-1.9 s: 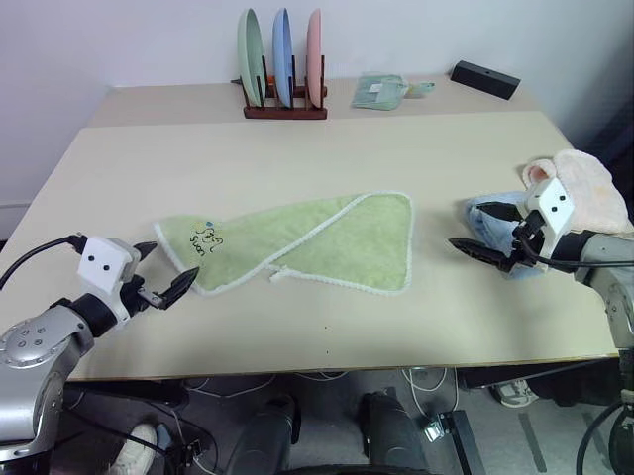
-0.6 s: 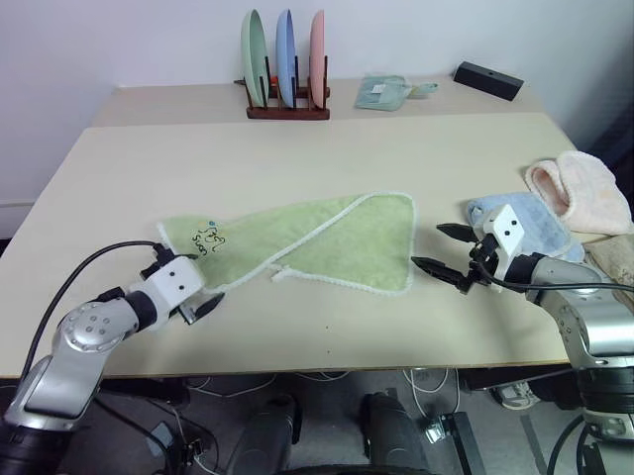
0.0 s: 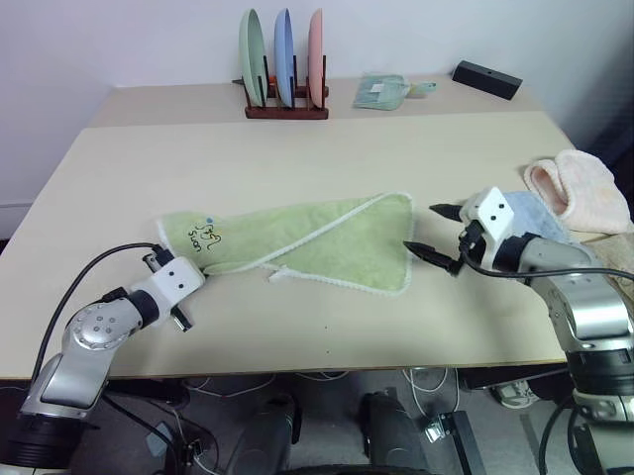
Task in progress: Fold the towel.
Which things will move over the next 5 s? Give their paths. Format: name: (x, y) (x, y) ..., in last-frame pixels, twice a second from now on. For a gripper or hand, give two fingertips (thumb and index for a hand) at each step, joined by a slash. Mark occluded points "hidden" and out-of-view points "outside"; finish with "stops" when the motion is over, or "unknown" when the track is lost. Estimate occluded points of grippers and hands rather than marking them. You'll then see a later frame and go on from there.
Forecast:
green towel with white trim: (301, 242) (286, 247) (279, 250) (279, 185) (284, 137) (281, 201) (277, 255) (273, 251) stops
left gripper: (203, 269)/(207, 274) (183, 286)/(187, 290) (176, 294)/(180, 298) (152, 174)/(156, 179) (137, 152)/(140, 156) (135, 232)/(138, 236) (142, 275)/(145, 280) (154, 252)/(157, 256) (126, 235)/(161, 253) (172, 233)/(211, 261) (256, 244)/(285, 284)
right gripper: (402, 242)/(429, 207) (377, 216)/(397, 180) (375, 202)/(381, 190) (404, 120)/(406, 114) (408, 97)/(410, 91) (415, 186)/(416, 181) (403, 231)/(404, 225) (381, 212)/(382, 206) (379, 217)/(388, 184) (386, 235)/(405, 214) (391, 253)/(408, 261)

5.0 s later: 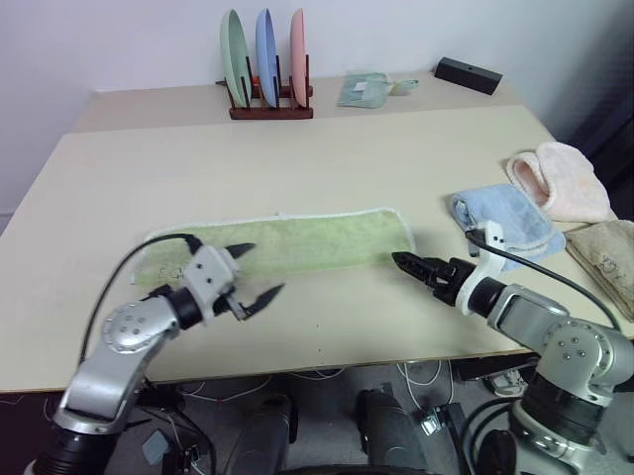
left gripper: (256, 244)/(285, 284) (291, 257)/(317, 302) (289, 261)/(316, 305) (291, 262)/(318, 306) (290, 261)/(317, 304) (288, 262)/(315, 305) (286, 253)/(313, 295) (282, 251)/(309, 290) (269, 255)/(300, 290) (257, 259)/(291, 290) (225, 280)/(264, 293)
right gripper: (391, 253)/(408, 261) (393, 231)/(407, 249) (409, 242)/(413, 249) (404, 248)/(410, 257) (388, 237)/(400, 252) (386, 246)/(389, 252) (355, 256)/(358, 255) (328, 265)/(331, 261) (333, 244)/(336, 240) (339, 224)/(342, 220) (328, 229)/(334, 217)

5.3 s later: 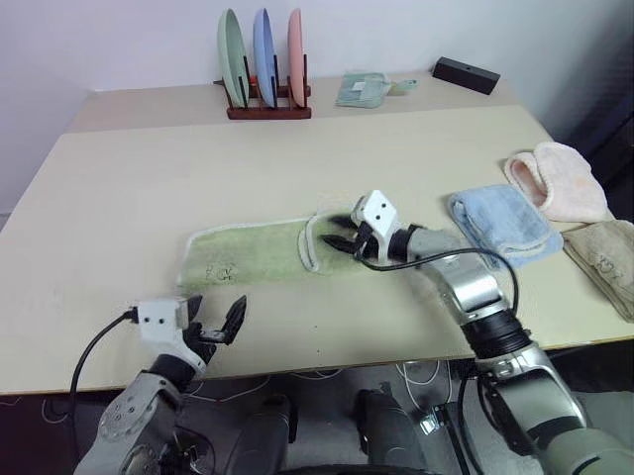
green towel with white trim: (280, 248) (283, 248) (279, 248) (250, 242) (252, 245) (257, 249) (254, 251) (254, 252) (258, 250) (271, 248) (178, 210)
left gripper: (202, 295)/(245, 295) (199, 276)/(212, 261) (193, 266)/(191, 256) (189, 214)/(190, 208) (245, 232)/(248, 231) (276, 255)/(281, 257) (249, 254)/(253, 255) (223, 255)/(228, 251) (198, 260)/(207, 245) (234, 265)/(239, 254) (157, 220)/(159, 215)
right gripper: (319, 237)/(328, 219) (304, 264)/(312, 215) (301, 277)/(309, 224) (304, 279)/(311, 226) (309, 277)/(319, 226) (304, 271)/(314, 231) (284, 262)/(289, 244) (275, 260)/(280, 242) (283, 268)/(293, 220) (284, 276)/(295, 220) (285, 275)/(295, 218)

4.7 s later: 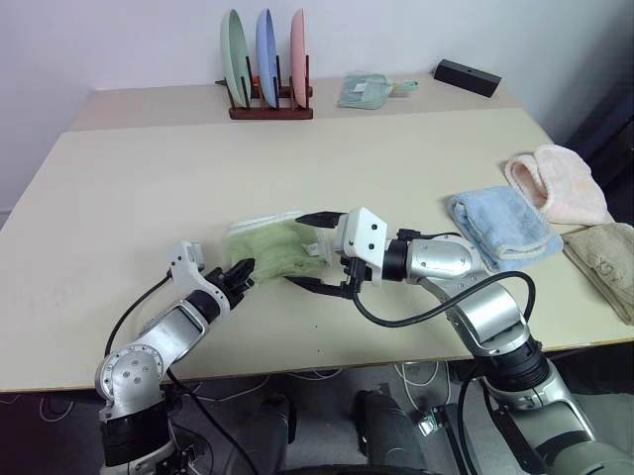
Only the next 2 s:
green towel with white trim: (277, 247) (111, 185) (68, 260) (66, 261) (54, 268)
left gripper: (252, 266)/(254, 259) (94, 190)/(96, 186) (53, 279)/(56, 276) (41, 251)/(50, 248) (205, 218)/(249, 240)
right gripper: (283, 276)/(294, 220) (285, 274)/(295, 218) (290, 275)/(300, 219) (327, 258)/(342, 211) (376, 250)/(400, 215)
human hand: outside outside outside (605, 162)/(611, 174) (569, 137)/(573, 148)

